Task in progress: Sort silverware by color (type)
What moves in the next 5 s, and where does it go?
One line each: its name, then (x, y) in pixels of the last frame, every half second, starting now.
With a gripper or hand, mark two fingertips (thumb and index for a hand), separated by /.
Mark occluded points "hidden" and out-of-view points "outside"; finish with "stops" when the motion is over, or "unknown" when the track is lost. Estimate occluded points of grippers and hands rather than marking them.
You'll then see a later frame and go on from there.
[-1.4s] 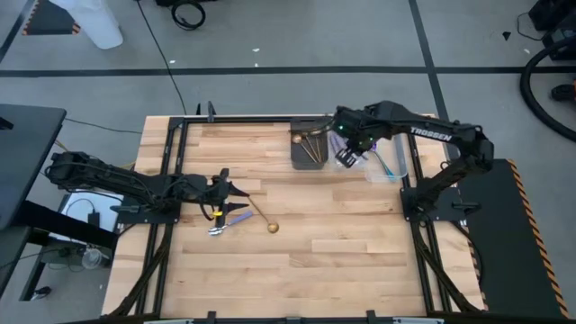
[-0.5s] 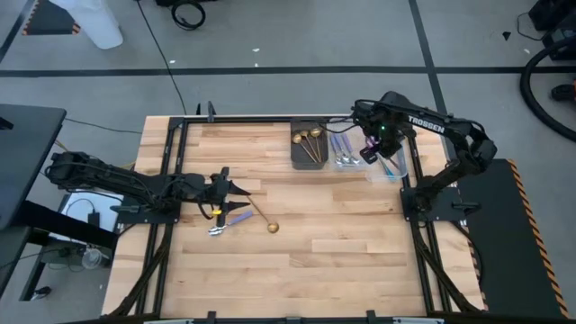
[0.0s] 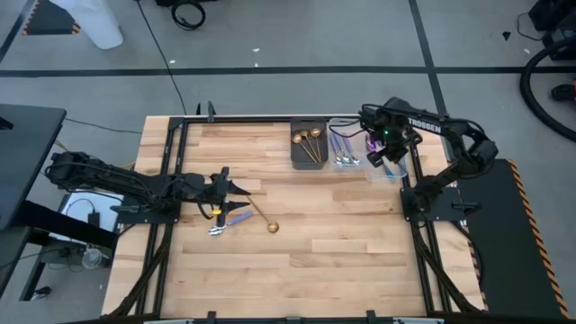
robot's left gripper: (251, 194)/(250, 203) (251, 193)/(251, 202) (251, 193)/(251, 202) (251, 193)/(251, 202) (251, 193)/(251, 202) (249, 195)/(248, 204) (247, 194)/(246, 203) (246, 196)/(245, 205) (240, 205)/(239, 213) (230, 215)/(230, 221) (228, 216)/(230, 223)
robot's right gripper: (396, 163)/(396, 163) (392, 160)/(392, 160) (391, 158)/(391, 157) (388, 159)/(392, 156) (394, 160)/(398, 158) (384, 153)/(387, 151) (352, 163)/(355, 160) (308, 165)/(310, 161) (281, 191)/(283, 186) (264, 203)/(265, 198) (261, 203)/(262, 198)

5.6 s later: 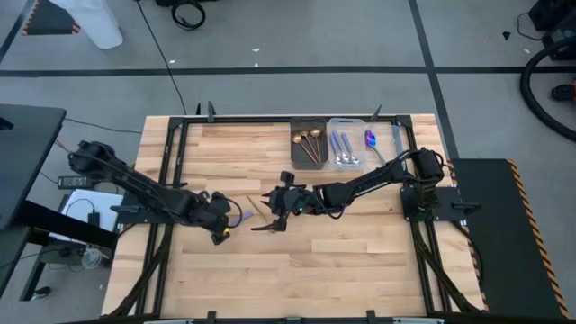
lavender-handled silver utensil: (230, 223) (230, 223) (230, 223) (230, 223) (230, 223) (230, 223) (230, 223) (231, 221) (236, 214) (241, 207) (246, 206)
robot's left gripper: (221, 216)/(225, 223) (223, 220)/(227, 226) (223, 218)/(227, 224) (226, 217)/(230, 224) (225, 221)/(229, 228) (224, 223)/(227, 229) (225, 227)/(225, 228) (226, 225)/(227, 226) (233, 217)/(233, 218) (237, 205)/(237, 206) (242, 203)/(241, 204)
robot's right gripper: (262, 201)/(263, 196) (263, 209)/(264, 204) (264, 214)/(265, 209) (268, 216)/(269, 211) (268, 216)/(269, 211) (268, 216)/(269, 211) (268, 216)/(269, 211) (267, 215)/(268, 210) (268, 216)/(269, 211) (265, 213)/(268, 202) (266, 207)/(270, 196)

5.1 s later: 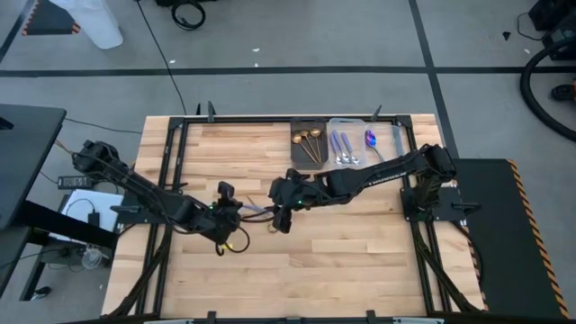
lavender-handled silver utensil: (247, 206) (250, 207) (253, 204) (255, 202) (256, 202) (261, 201) (293, 196) hidden hidden hidden hidden
robot's left gripper: (242, 204)/(241, 204) (245, 204)/(245, 205) (251, 197)/(251, 198) (255, 196)/(255, 197) (255, 195)/(255, 196) (256, 196)/(256, 200) (259, 214)/(259, 226) (260, 223)/(258, 234) stops
robot's right gripper: (266, 208)/(269, 196) (264, 208)/(268, 195) (263, 211)/(267, 198) (265, 211)/(267, 203) (267, 207)/(268, 205) (270, 209)/(271, 207) (309, 194)/(309, 192) (341, 155)/(340, 154) (348, 154)/(347, 152) (356, 131)/(354, 130) (360, 124)/(358, 123)

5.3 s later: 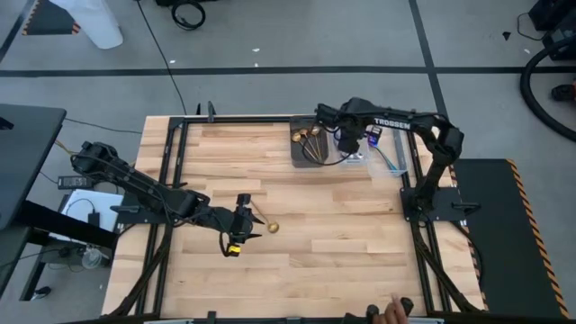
human hand: (367, 322)/(375, 315) (357, 322)/(366, 314) (350, 322)/(359, 313) (349, 322)/(358, 313) outside outside outside outside outside outside outside
robot's left gripper: (264, 223)/(262, 234) (264, 223)/(262, 234) (263, 223)/(261, 234) (260, 222)/(258, 233) (260, 220)/(257, 230) (258, 221)/(255, 231) (243, 225)/(240, 235) (237, 224)/(234, 234) (234, 227)/(233, 237) stops
robot's right gripper: (356, 129)/(355, 129) (345, 141)/(343, 140) (343, 144)/(340, 142) (343, 143)/(336, 139) (326, 129)/(323, 122) (296, 150)/(297, 143) (280, 177)/(283, 170) (272, 193)/(275, 186) (263, 208)/(265, 202) (265, 220)/(267, 213) (264, 222)/(267, 216)

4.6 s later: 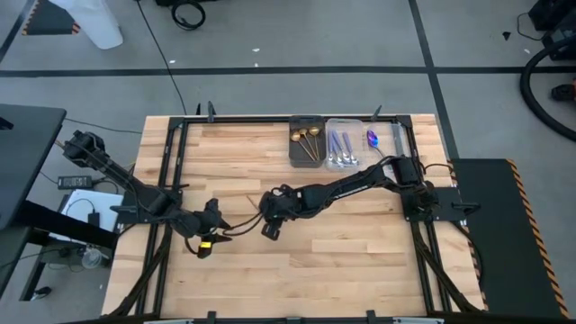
gold spoon: (264, 216) (264, 217) (265, 218) (266, 217) (267, 216) (267, 218) (266, 220) (264, 217) (262, 215) (262, 210) (263, 203)
robot's left gripper: (233, 230)/(232, 239) (232, 229)/(231, 239) (232, 229)/(230, 239) (229, 235)/(226, 246) (230, 235)/(226, 246) (234, 220)/(232, 234) (237, 216)/(235, 230) (242, 216)/(240, 228) (243, 222)/(243, 223) stops
robot's right gripper: (265, 218)/(268, 211) (265, 224)/(268, 218) (271, 226)/(273, 222) (273, 224)/(274, 223) (274, 220)/(274, 220) (274, 222)/(274, 222) (274, 226)/(274, 226) (267, 229)/(267, 229) (267, 227)/(267, 227) (263, 220)/(264, 214) (265, 204)/(268, 194)

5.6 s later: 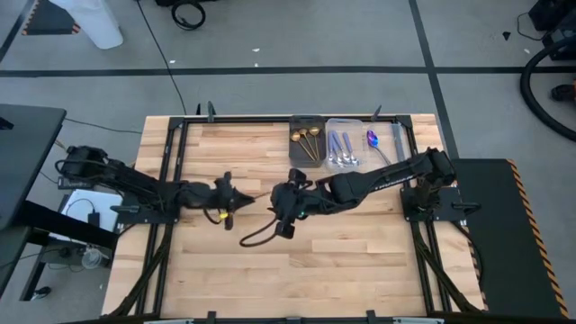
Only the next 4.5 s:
gold spoon: (265, 194) (256, 178) (250, 172) (247, 170) (246, 172) (248, 166) (265, 140) (282, 122) (298, 130) (304, 141)
robot's left gripper: (255, 201)/(255, 202) (254, 184)/(254, 186) (249, 179)/(249, 181) (250, 178)/(250, 180) (255, 176)/(256, 185) (260, 182)/(262, 194) (257, 194)/(258, 205) (256, 197)/(257, 207) (254, 197)/(256, 207) (253, 211)/(253, 220)
robot's right gripper: (269, 208)/(272, 198) (258, 195)/(262, 184) (242, 182)/(246, 171) (239, 179)/(239, 175) (242, 176)/(242, 175) (243, 175)/(244, 173) (261, 152)/(261, 150) (281, 134)/(282, 133) (296, 137)/(297, 136) (306, 141)/(307, 140)

